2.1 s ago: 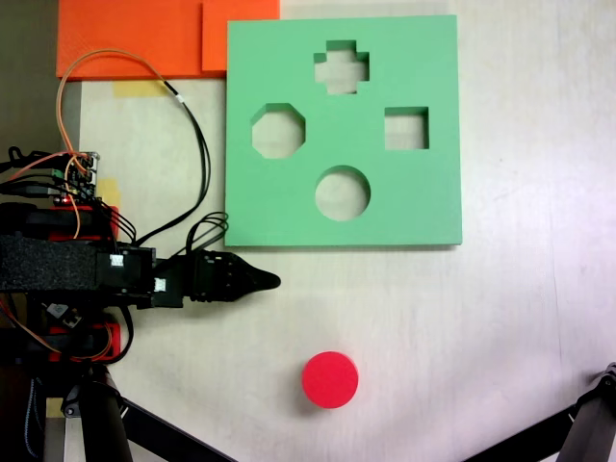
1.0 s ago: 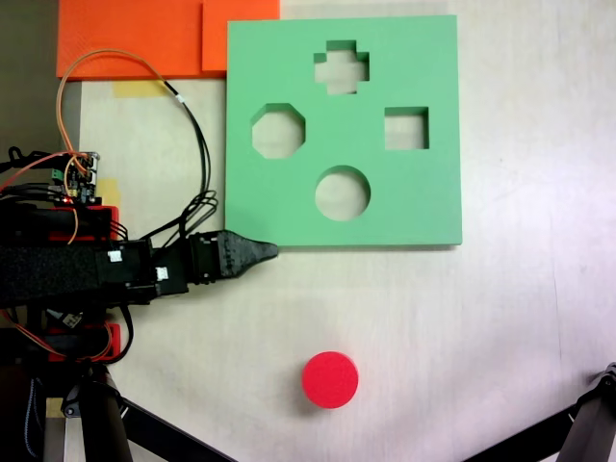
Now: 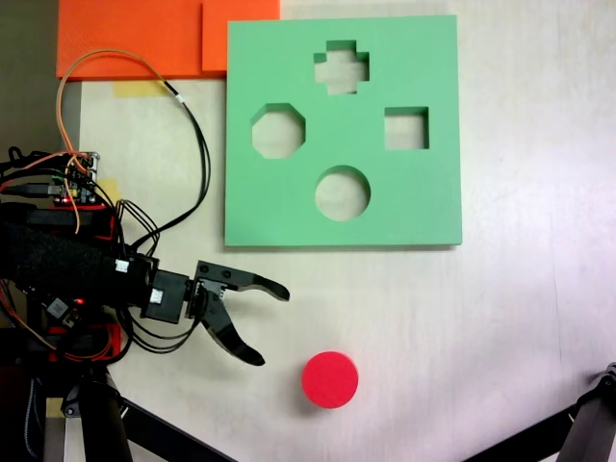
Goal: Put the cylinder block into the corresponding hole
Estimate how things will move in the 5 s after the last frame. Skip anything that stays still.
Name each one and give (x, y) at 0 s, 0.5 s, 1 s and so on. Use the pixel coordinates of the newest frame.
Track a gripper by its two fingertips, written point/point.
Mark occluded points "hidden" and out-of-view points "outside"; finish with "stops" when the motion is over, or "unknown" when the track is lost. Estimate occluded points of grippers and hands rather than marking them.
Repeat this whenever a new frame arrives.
red cylinder block: (330, 379) (330, 379) (337, 380) (345, 380) (375, 362) (423, 370) (423, 370) (426, 370) (444, 357) (427, 338) (381, 279)
gripper: (289, 341)/(281, 304) (311, 381)/(307, 321) (345, 391)/(339, 330) (365, 397)/(361, 336) (385, 379)/(381, 341) (374, 390)/(369, 331) (422, 396)/(413, 336) (451, 394)/(435, 334) (463, 378)/(451, 338) (447, 368)/(434, 328) (391, 288)/(376, 254)

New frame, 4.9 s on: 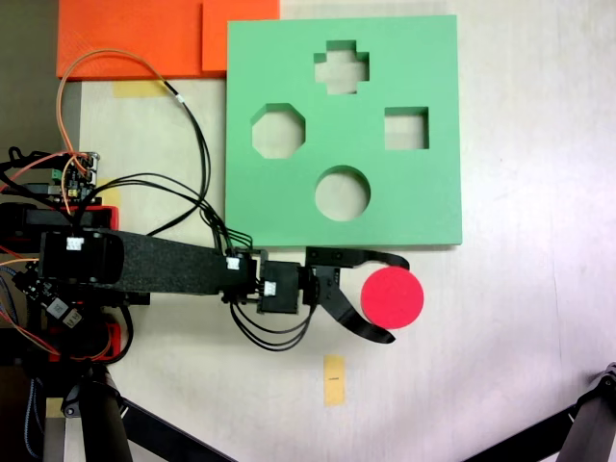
red cylinder block: (392, 297) (336, 207) (344, 193) (352, 180) (350, 181) (347, 185) (343, 190) stops
gripper: (413, 321)/(402, 282) (362, 217)/(336, 194) (378, 188)/(346, 171) (379, 179)/(346, 164) (379, 186)/(345, 171) (371, 204)/(321, 183) (333, 235)/(304, 216) (310, 281)/(289, 278) (279, 286)/(241, 285) (273, 288)/(234, 286) (273, 288)/(234, 286)

